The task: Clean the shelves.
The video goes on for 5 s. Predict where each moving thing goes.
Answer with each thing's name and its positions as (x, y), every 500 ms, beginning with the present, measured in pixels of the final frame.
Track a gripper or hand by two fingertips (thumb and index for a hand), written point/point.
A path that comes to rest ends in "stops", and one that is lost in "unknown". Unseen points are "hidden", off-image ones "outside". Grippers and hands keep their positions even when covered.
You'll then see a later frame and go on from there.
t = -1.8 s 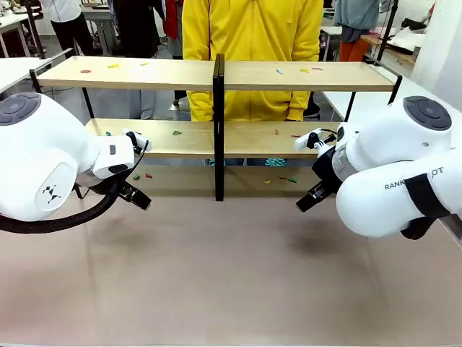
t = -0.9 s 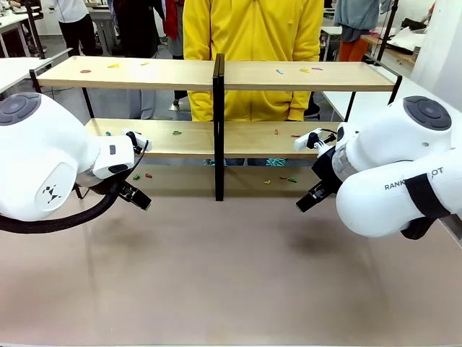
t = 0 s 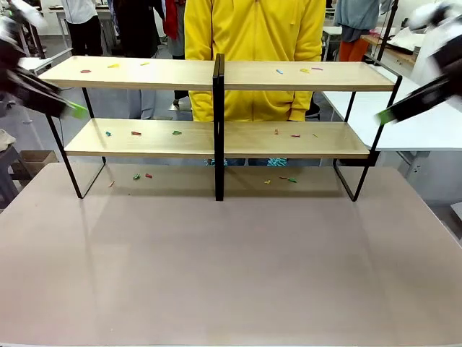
turquoise microfiber duster: (214, 160) (214, 160) (234, 120) (254, 79) (252, 38) (230, 8) (221, 2) (209, 2) (197, 2) (188, 6) (183, 11)
hand on the left: outside outside outside outside (239, 29)/(243, 39) (245, 1)/(244, 9) outside outside (212, 3)/(202, 10) (212, 4)/(204, 12) (213, 5)/(207, 15)
robot's left gripper: (72, 109)/(51, 87) (57, 105)/(40, 82) (33, 75)/(14, 54) (26, 61)/outside (31, 53)/(0, 38) (37, 61)/(7, 44) (37, 59)/(7, 42) (37, 58)/(7, 41) (37, 57)/(6, 41) (37, 57)/(6, 41) (53, 54)/(38, 51)
robot's right gripper: (423, 96)/(390, 113) (422, 95)/(390, 111) (408, 96)/(378, 107) (409, 97)/(378, 109) (406, 101)/(377, 113) (405, 102)/(376, 113) (410, 87)/(376, 87) (407, 87)/(370, 79) stops

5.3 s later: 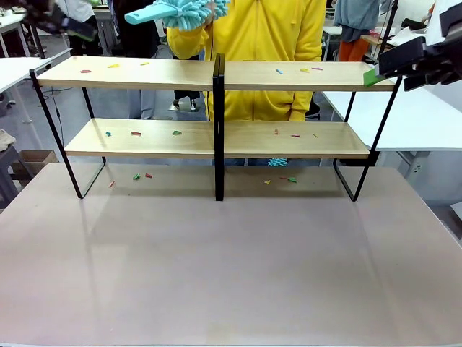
turquoise microfiber duster: (183, 12) (184, 13) (184, 14) (184, 15) (186, 17) (189, 15) (152, 10) (4, 4) hidden hidden hidden
hand on the left: (213, 5)/(207, 16) (213, 7)/(207, 18) (213, 8)/(207, 19) (213, 10)/(207, 20) (216, 10)/(209, 22) (226, 8)/(216, 22) (251, 35)/(244, 52) outside (199, 162)/(194, 166) stops
robot's left gripper: (96, 0)/(92, 32) outside/(112, 36) outside/(150, 40) outside/(164, 36) (176, 5)/(169, 30) (177, 17)/(176, 22) (172, 7)/(170, 12) outside outside outside outside

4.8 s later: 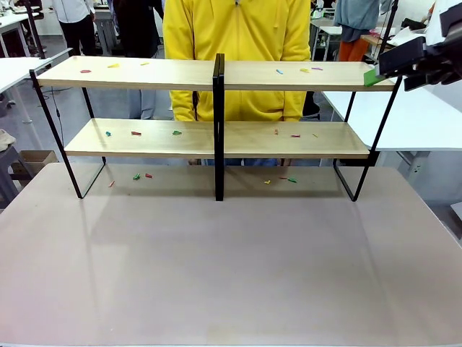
turquoise microfiber duster: hidden (42, 83) (72, 201) (94, 232) (122, 215) (141, 205) (159, 198) (172, 192) (156, 192) (145, 194) (134, 192)
turquoise microfiber duster: hidden (211, 162) (235, 158) (257, 56) (245, 43) (275, 47) (311, 50) (337, 56) (370, 62) (378, 64) (338, 23)
blue paper scrap: (279, 72) (279, 72) (279, 72) (279, 72) (279, 72) hidden hidden hidden hidden (328, 205) (328, 205)
yellow paper scrap: (305, 70) (305, 70) (305, 70) (305, 70) (305, 70) hidden hidden hidden hidden (354, 204) (354, 204)
purple paper scrap: (317, 69) (317, 69) (317, 69) (317, 69) (317, 69) (317, 69) (328, 70) (354, 81) hidden hidden (371, 194)
hand on the left: (199, 162)/(194, 166) outside (218, 107)/(213, 114) (231, 41)/(230, 53) (244, 17)/(240, 26) (275, 16)/(270, 25) (307, 18)/(302, 29) (328, 22)/(325, 34) (353, 27)/(348, 38) (352, 27)/(348, 40) (305, 14)/(304, 25)
robot's left gripper: outside outside outside outside (92, 238)/(88, 238) (127, 231)/(122, 231) (148, 212)/(146, 212) (166, 212)/(162, 213) (160, 214)/(155, 216) (150, 218)/(146, 220) (146, 216)/(141, 218)

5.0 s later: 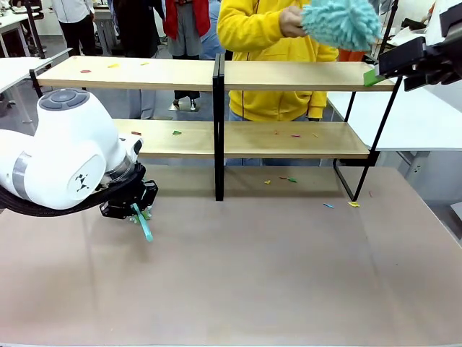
turquoise microfiber duster: (134, 192) (121, 197) (108, 203) (86, 210) (64, 214) (59, 210) (72, 214) (76, 220) hidden hidden hidden
turquoise microfiber duster: (338, 23) (292, 72) (231, 135) hidden (206, 160) (202, 142) (183, 68) (148, 9) (174, 25) (169, 36) (126, 37)
yellow paper scrap: (113, 66) (113, 66) (113, 66) (113, 66) (113, 66) (113, 66) (113, 66) (113, 66) (113, 66) (113, 66) (97, 68)
hand on the left: (305, 14)/(304, 25) outside outside (205, 160)/(201, 164) outside (192, 96)/(188, 106) outside (178, 2)/(175, 14) (170, 1)/(162, 7) (165, 9)/(154, 16) (127, 7)/(115, 13)
robot's left gripper: (146, 216)/(141, 218) (136, 222)/(131, 224) (123, 230)/(118, 231) (83, 231)/(77, 232) (52, 235)/(46, 236) (11, 224)/(6, 225) outside outside outside outside outside

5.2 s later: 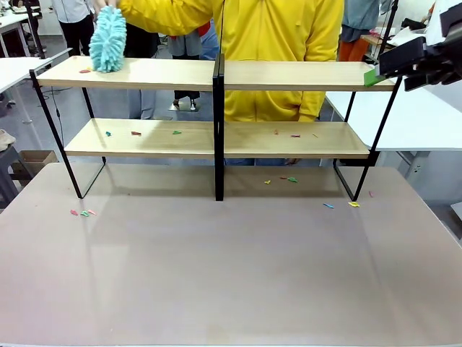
turquoise microfiber duster: hidden hidden hidden hidden (36, 78) (76, 197) (108, 210) (199, 242) (210, 235) (240, 219) (255, 207)
turquoise microfiber duster: (108, 38) (75, 57) (111, 32) (161, 71) (210, 160) hidden hidden (208, 150) (190, 99) (190, 93) (179, 106)
pinkish red paper scrap: (85, 72) (64, 119) (78, 180) (87, 206) (87, 206) hidden hidden hidden hidden (87, 206) hidden
yellow paper scrap: (90, 69) (63, 123) (58, 195) (58, 226) (58, 226) hidden hidden hidden (58, 226) stops
hand on the left: (112, 6)/(100, 12) (88, 18)/(77, 17) (103, 9)/(95, 14) outside outside (200, 161)/(195, 165) outside (198, 116)/(193, 121) (180, 60)/(174, 65) (189, 57)/(182, 60) (189, 64)/(181, 67)
robot's left gripper: outside outside outside outside outside outside outside (147, 265)/(144, 264) (159, 259)/(156, 259) (239, 249)/(234, 250) (253, 218)/(248, 219)

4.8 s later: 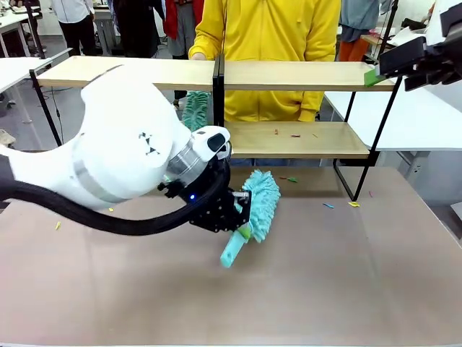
turquoise microfiber duster: (254, 213) (255, 199) (260, 189) (271, 188) (280, 187) (295, 196) (309, 223) (320, 210) (309, 225) (247, 200) (184, 176)
turquoise microfiber duster: (196, 106) (153, 106) (122, 106) (106, 113) (92, 114) (158, 100) (200, 159) hidden hidden hidden (252, 84)
blue paper scrap: (328, 205) (328, 205) (328, 205) (328, 205) (328, 205) (328, 205) hidden (350, 242) hidden hidden (350, 242)
yellow paper scrap: hidden hidden hidden hidden hidden hidden hidden hidden (374, 255) (379, 283) (384, 311)
green paper scrap: (292, 180) (292, 180) (292, 180) hidden hidden hidden hidden (358, 241) stops
hand on the left: (201, 64)/(193, 67) (171, 64)/(163, 67) (148, 64)/(141, 67) (133, 64)/(126, 67) (129, 65)/(122, 68) outside outside outside outside outside (235, 53)/(229, 58)
robot's left gripper: (249, 236)/(244, 237) (257, 210)/(252, 212) (262, 209)/(257, 210) (277, 211)/(273, 212) (284, 208)/(279, 209) (293, 219)/(289, 219) (288, 237)/(284, 236) (295, 225)/(290, 225) (263, 239)/(259, 239) (221, 233)/(219, 233) (116, 204)/(116, 204)

